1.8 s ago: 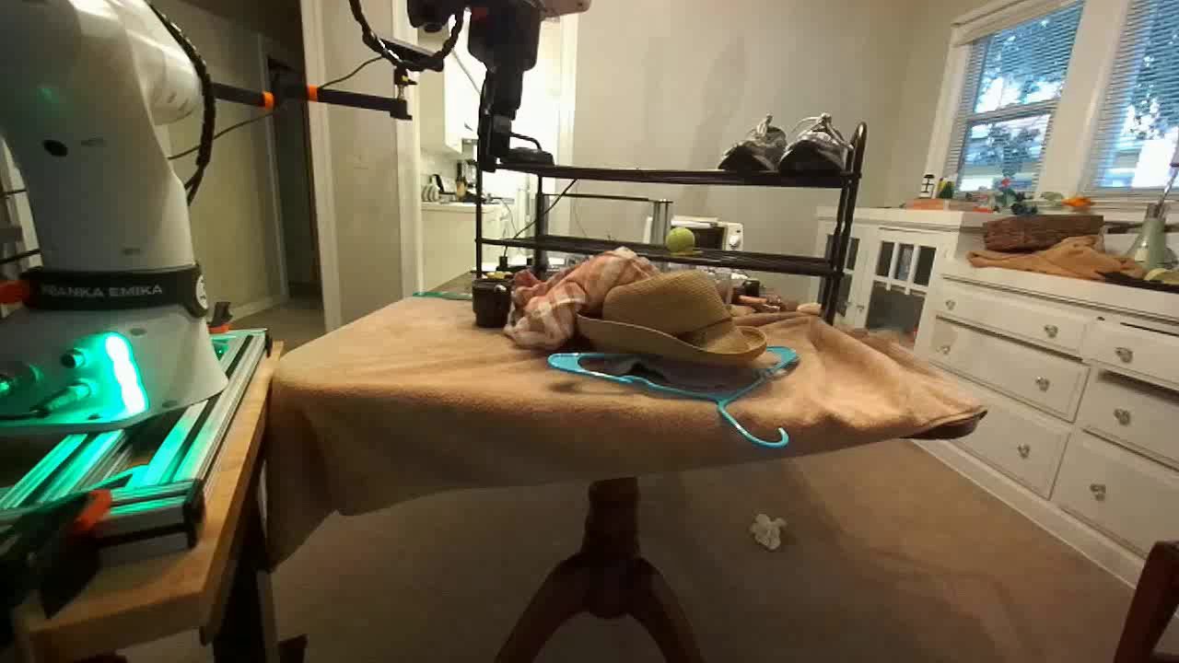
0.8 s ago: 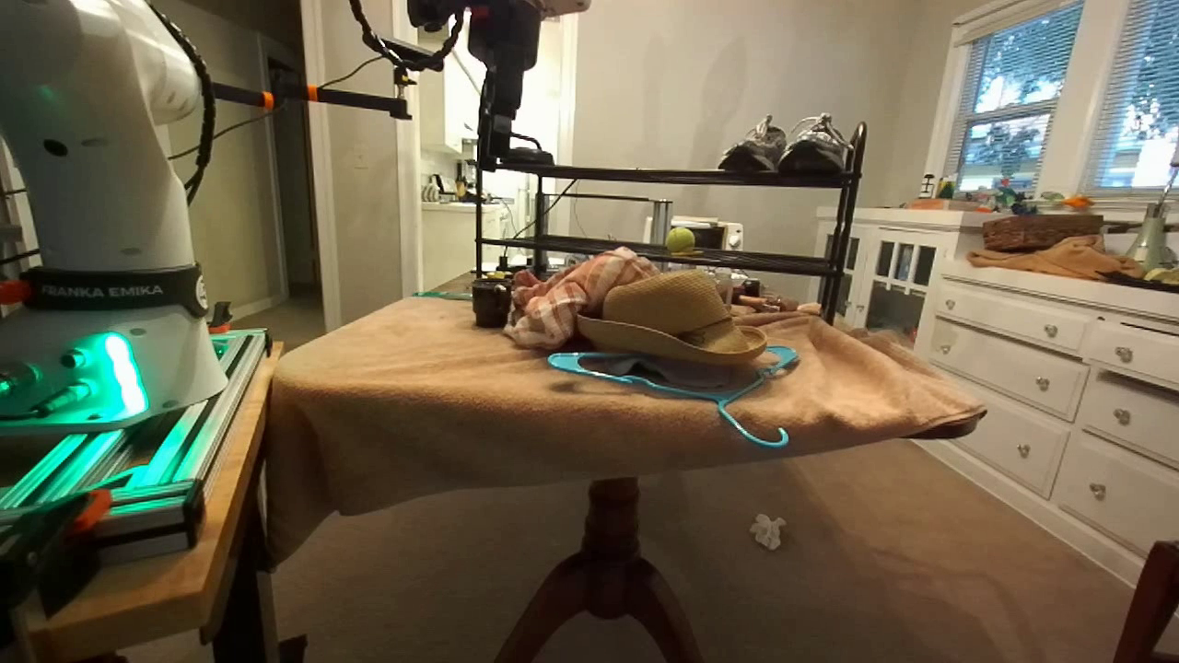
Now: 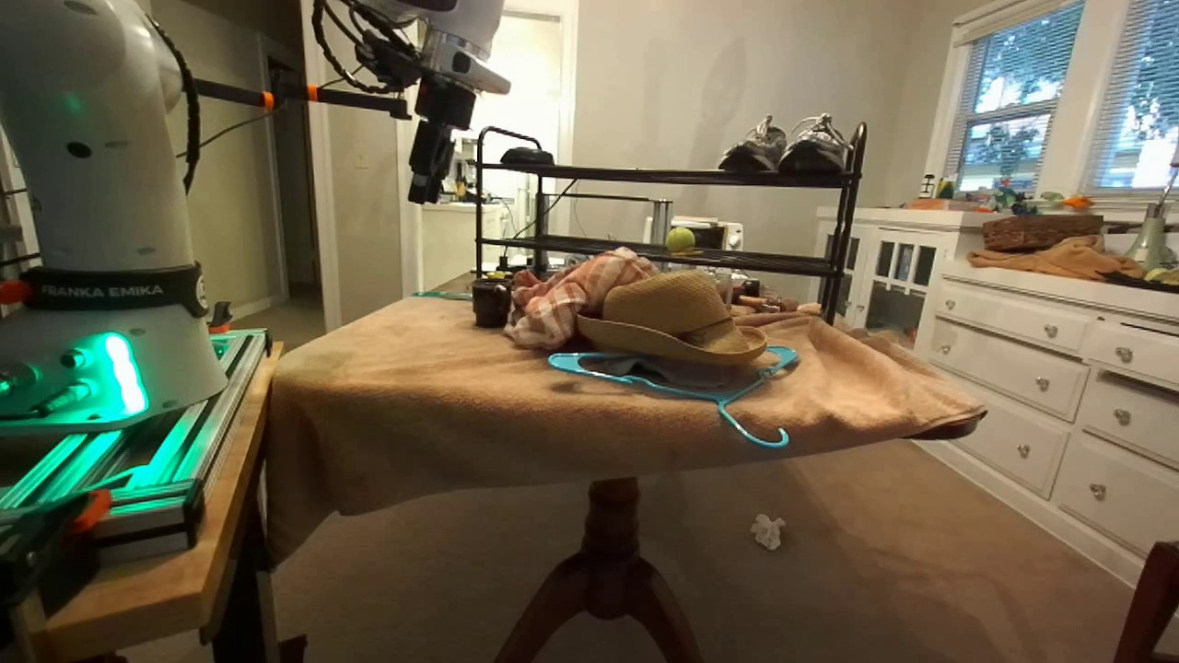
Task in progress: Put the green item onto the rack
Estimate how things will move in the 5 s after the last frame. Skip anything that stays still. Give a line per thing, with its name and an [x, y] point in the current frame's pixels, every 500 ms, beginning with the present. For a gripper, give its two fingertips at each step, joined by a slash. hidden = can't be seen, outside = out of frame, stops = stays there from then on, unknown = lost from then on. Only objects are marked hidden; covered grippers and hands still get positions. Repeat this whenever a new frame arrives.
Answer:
gripper: [419, 204]/[430, 204] [409, 217]/[429, 212] [436, 239]/[452, 230] [443, 250]/[456, 238] [444, 252]/[457, 240] [441, 271]/[452, 256] [454, 288]/[464, 272] [474, 297]/[481, 281] [481, 303]/[485, 292] stops

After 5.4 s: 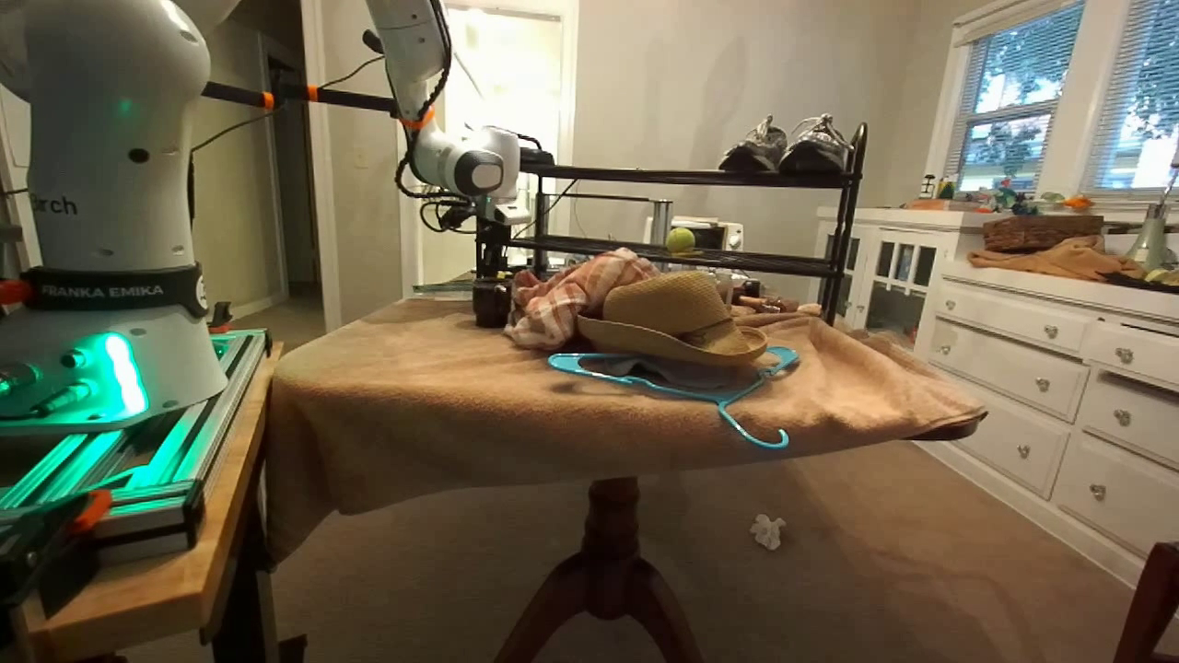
flat green packet: [459, 285] [486, 242] [513, 199] [541, 157] [580, 131] [613, 138] [593, 164] stops
gripper: [491, 291]/[491, 291] [499, 283]/[499, 283] [506, 215]/[506, 215] [547, 163]/[548, 163] [596, 133]/[597, 132] [629, 141]/[630, 140] [606, 172]/[607, 171] [598, 171]/[607, 164] [562, 143]/[583, 125] [530, 125]/[548, 110] [522, 104]/[532, 102]

